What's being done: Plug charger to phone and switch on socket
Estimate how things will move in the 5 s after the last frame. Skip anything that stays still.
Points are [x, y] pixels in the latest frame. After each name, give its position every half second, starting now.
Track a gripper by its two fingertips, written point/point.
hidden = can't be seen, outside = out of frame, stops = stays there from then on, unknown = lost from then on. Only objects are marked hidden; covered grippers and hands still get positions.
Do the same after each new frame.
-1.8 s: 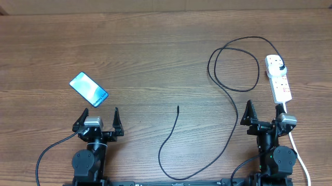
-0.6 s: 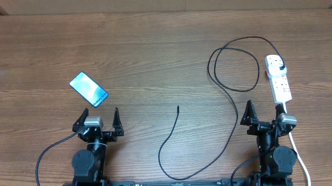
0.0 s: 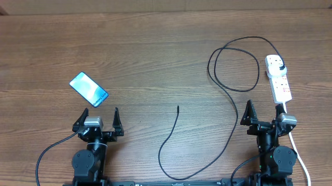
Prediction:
robot's left gripper: [88, 110]/[116, 109] [88, 110]/[116, 109] [88, 110]/[116, 109] [88, 110]/[116, 109] [88, 110]/[116, 109] [86, 110]/[114, 109] [75, 111]/[106, 108] [68, 103]/[101, 99] [63, 94]/[98, 91] [73, 94]/[105, 92] [98, 93]/[124, 86]

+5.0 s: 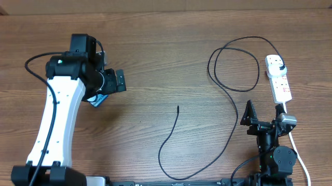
robot's left gripper: [98, 93]/[124, 86] [84, 88]/[109, 73] [81, 88]/[102, 72] [84, 89]/[104, 75] [81, 92]/[101, 77] [84, 97]/[103, 83] [85, 97]/[103, 82] [82, 98]/[100, 83] [83, 99]/[100, 84] [82, 98]/[100, 83] [80, 99]/[97, 83]

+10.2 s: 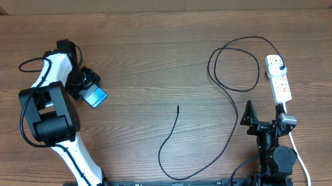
blue-screen smartphone: [88, 90] [88, 90] [88, 90] [88, 90] [88, 90] [91, 87] [96, 80] [113, 72] [121, 71] stops
robot's left gripper: [84, 98]/[97, 86] [84, 97]/[97, 86] [84, 97]/[97, 86] [84, 97]/[97, 86] [84, 97]/[97, 86] [85, 97]/[97, 85] [88, 85]/[99, 71] [116, 81]/[120, 63] [124, 79]/[123, 59] stops

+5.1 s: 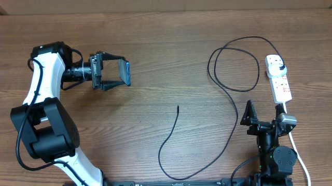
blue-screen smartphone: [124, 71] [125, 72] [125, 73] [125, 73] [124, 73] [124, 74] [124, 75] [123, 78] [123, 80] [123, 80] [125, 82]
robot's left gripper: [125, 79]/[124, 58] [125, 80]/[124, 60] [125, 81]/[124, 60] [125, 81]/[124, 60] [125, 82]/[125, 61] [125, 82]/[125, 61] [125, 83]/[125, 63] [123, 87]/[125, 67] stops
robot's right gripper: [250, 102]/[277, 105] [250, 102]/[277, 105] [250, 102]/[277, 105] [250, 102]/[277, 105] [250, 102]/[277, 105] [250, 102]/[277, 105] [250, 102]/[277, 105] [250, 102]/[277, 105] [249, 102]/[275, 105] [242, 104]/[267, 104] [241, 89]/[266, 89]

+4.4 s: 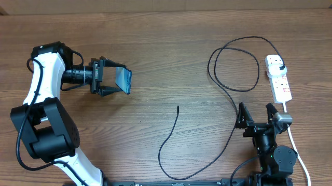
blue-screen smartphone: [123, 80] [125, 81] [127, 83] [136, 84] [147, 85] [154, 87] [158, 87] [160, 88] [165, 88] [167, 89] [168, 89]
robot's left gripper: [123, 87]/[125, 67] [123, 88]/[125, 68] [125, 91]/[129, 72] [132, 93]/[138, 75] [146, 94]/[152, 76] [152, 96]/[158, 78] [159, 96]/[165, 78] [163, 96]/[169, 78] [167, 96]/[174, 79] [170, 97]/[177, 80] [170, 97]/[177, 80]
robot's right gripper: [242, 104]/[267, 104] [243, 93]/[270, 93] [222, 73]/[240, 74] [213, 75]/[217, 76] [198, 75]/[209, 85] [178, 80]/[194, 88] [170, 84]/[186, 92] [166, 88]/[182, 95] [166, 89]/[181, 95] [170, 90]/[178, 93] [173, 91]/[176, 92]

